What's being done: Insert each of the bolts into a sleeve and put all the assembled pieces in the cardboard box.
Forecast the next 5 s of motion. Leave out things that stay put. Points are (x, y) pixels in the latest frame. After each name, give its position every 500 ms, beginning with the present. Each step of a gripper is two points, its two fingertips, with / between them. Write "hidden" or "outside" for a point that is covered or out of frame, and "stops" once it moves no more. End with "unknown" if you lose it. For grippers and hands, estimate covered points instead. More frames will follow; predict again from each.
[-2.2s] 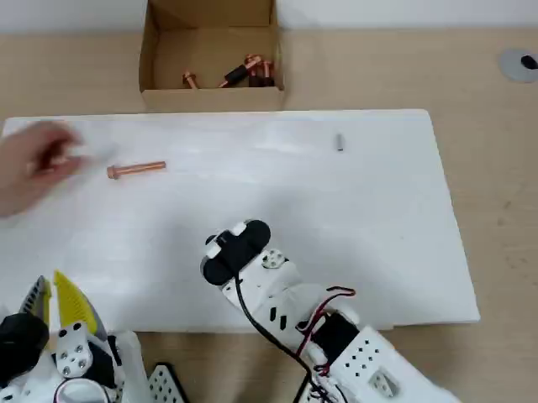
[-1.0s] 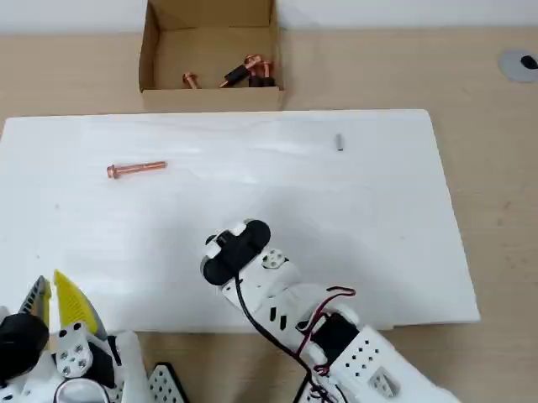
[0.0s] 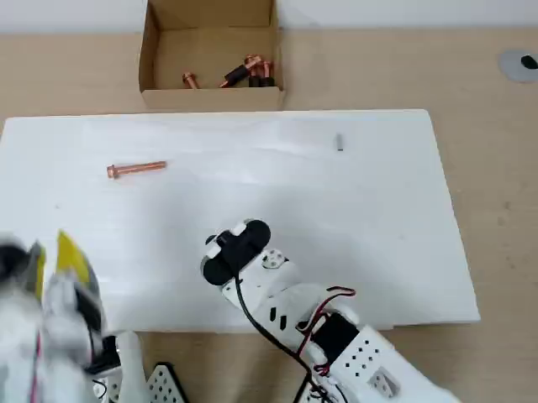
copper bolt: (136, 169) (136, 169) (136, 169) (136, 169) (136, 169) (136, 169) (136, 173) (131, 173) (119, 158) (72, 163) (36, 207)
left gripper: (39, 242)/(61, 231) (49, 177)/(71, 168) (88, 179)/(111, 211) (90, 164)/(103, 192) (97, 165)/(106, 192) (108, 165)/(114, 192) (119, 168)/(124, 190) (116, 164)/(119, 177) (107, 146)/(105, 160) (56, 147)/(57, 156) (10, 188)/(19, 184)

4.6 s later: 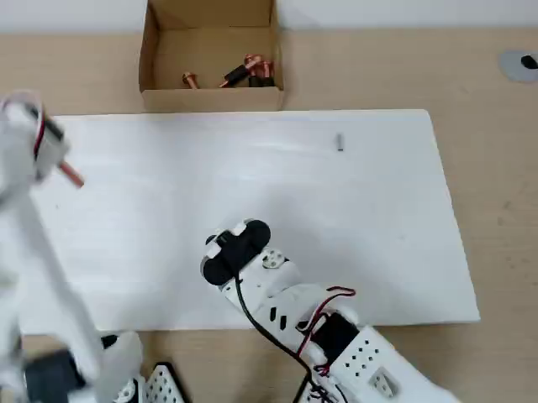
copper bolt: (61, 165) (30, 217) (41, 250) (46, 252) (47, 251) (59, 246) (89, 230) (119, 215) (140, 206) (149, 210) (157, 216)
black sleeve: (214, 243) (214, 243) (214, 243) (214, 243) (214, 243) (211, 212) (197, 223) (183, 234) (174, 240) (176, 243) (178, 246)
left gripper: (44, 149)/(46, 156) (2, 198)/(13, 191) (17, 242)/(33, 230) (27, 244)/(43, 233) (29, 243)/(45, 233) (42, 234)/(57, 227) (72, 219)/(89, 212) (102, 205)/(121, 197) (122, 195)/(141, 188) (130, 197)/(149, 190) (139, 202)/(159, 196)
right gripper: (207, 249)/(219, 238) (207, 249)/(219, 238) (207, 249)/(219, 238) (207, 249)/(219, 238) (207, 249)/(219, 238) (203, 221)/(221, 207) (188, 232)/(206, 215) (174, 243)/(190, 224) (165, 250)/(181, 230) (167, 252)/(183, 232) (169, 254)/(184, 234)

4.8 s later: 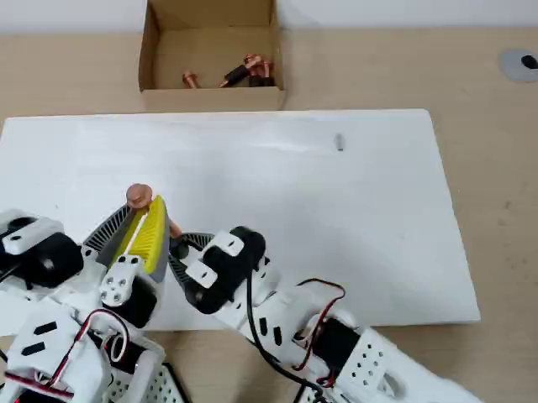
copper bolt: (157, 214) (157, 218) (157, 221) (156, 222) (159, 219) (162, 211) (158, 210) (157, 218) (166, 225) (178, 233) (181, 237)
black sleeve: (178, 247) (179, 245) (179, 244) (180, 244) (181, 244) (181, 243) (181, 243) (180, 244) (184, 245) (189, 246) hidden
left gripper: (139, 201)/(159, 195) (139, 204)/(159, 197) (138, 206)/(159, 199) (137, 206)/(157, 200) (141, 202)/(160, 196) (144, 192)/(162, 186) (140, 191)/(158, 185) (140, 202)/(157, 195) (149, 212)/(167, 206) (163, 221)/(183, 219) (163, 223)/(189, 228)

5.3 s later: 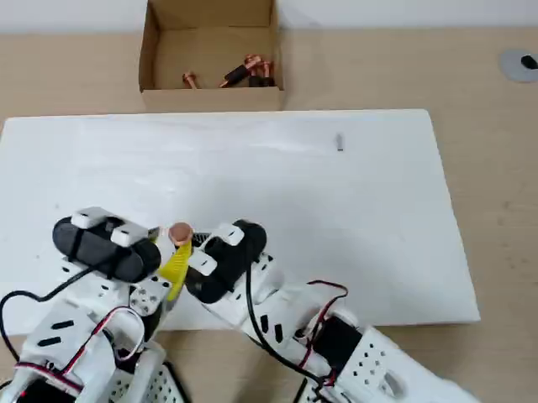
copper bolt: (182, 241) (184, 238) (194, 240) (221, 163) hidden hidden hidden hidden (214, 89) hidden (214, 91)
black sleeve: (184, 244) (185, 242) (195, 243) (220, 168) hidden hidden hidden hidden hidden hidden (215, 91)
left gripper: (159, 228)/(190, 238) (144, 225)/(187, 239) (139, 223)/(186, 238) (105, 245)/(156, 254) (80, 251)/(103, 253) (71, 253)/(82, 252) (71, 253)/(80, 252) (71, 253)/(80, 252) (71, 252)/(80, 251) (92, 264)/(104, 264) (94, 259)/(105, 259)
right gripper: (177, 251)/(192, 234) (177, 249)/(193, 233) (186, 250)/(203, 227) (207, 168)/(227, 157) (197, 67)/(216, 59) (197, 38)/(215, 32) (214, 54)/(231, 49) (213, 86)/(230, 79) (215, 85)/(240, 76) (235, 82)/(259, 73) (272, 106)/(298, 93)

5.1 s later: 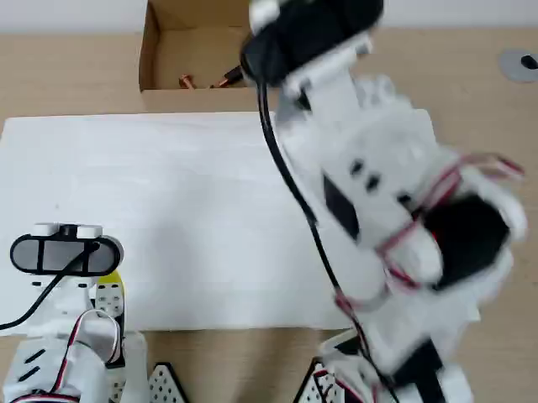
left gripper: (94, 258)/(105, 258) (94, 255)/(105, 255) (97, 254)/(108, 254) (104, 252)/(114, 252) (115, 258)/(125, 259) (123, 265)/(132, 268) (127, 270)/(136, 275) stops
right gripper: (279, 111)/(306, 97) (308, 241)/(330, 230) (306, 253)/(327, 244) (312, 245)/(331, 240) stops

